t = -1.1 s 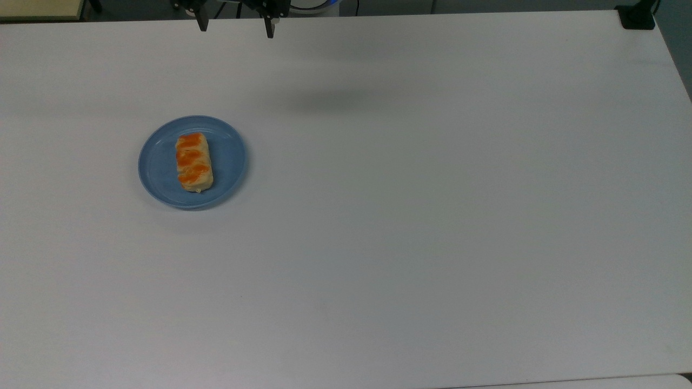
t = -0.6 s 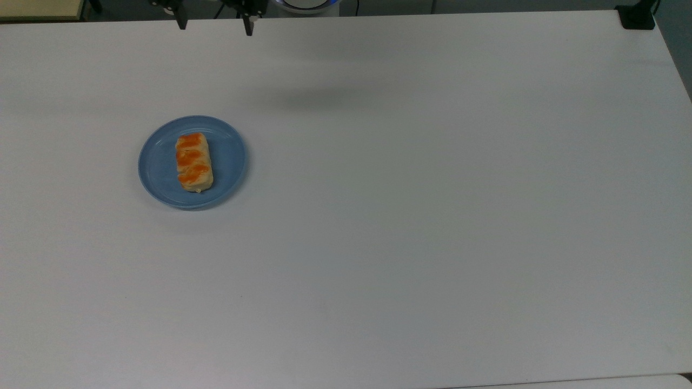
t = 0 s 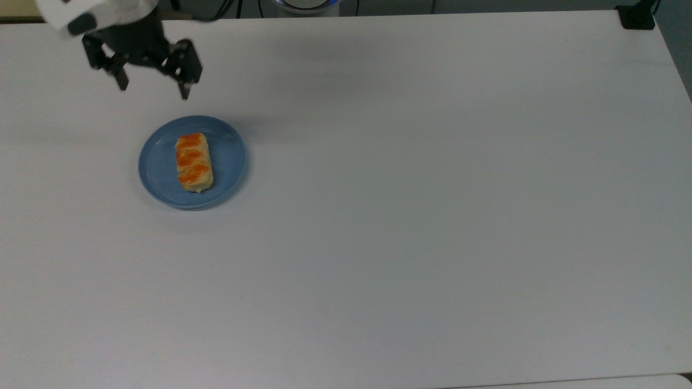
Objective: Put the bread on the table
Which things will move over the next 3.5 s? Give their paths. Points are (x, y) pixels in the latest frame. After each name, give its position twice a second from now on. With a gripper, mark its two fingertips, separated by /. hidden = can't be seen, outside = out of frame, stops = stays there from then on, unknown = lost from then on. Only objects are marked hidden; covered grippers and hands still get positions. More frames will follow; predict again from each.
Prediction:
golden bread roll: (194, 162) (194, 162) (194, 163) (194, 167) (212, 115) (347, 120) (352, 136) (348, 145)
black robot gripper: (123, 90)/(185, 99) (132, 133)/(190, 135) (158, 158)/(210, 159) (178, 162)/(209, 164) (196, 106)/(229, 107) (330, 113)/(361, 111) (333, 135)/(368, 130) (323, 136)/(374, 133)

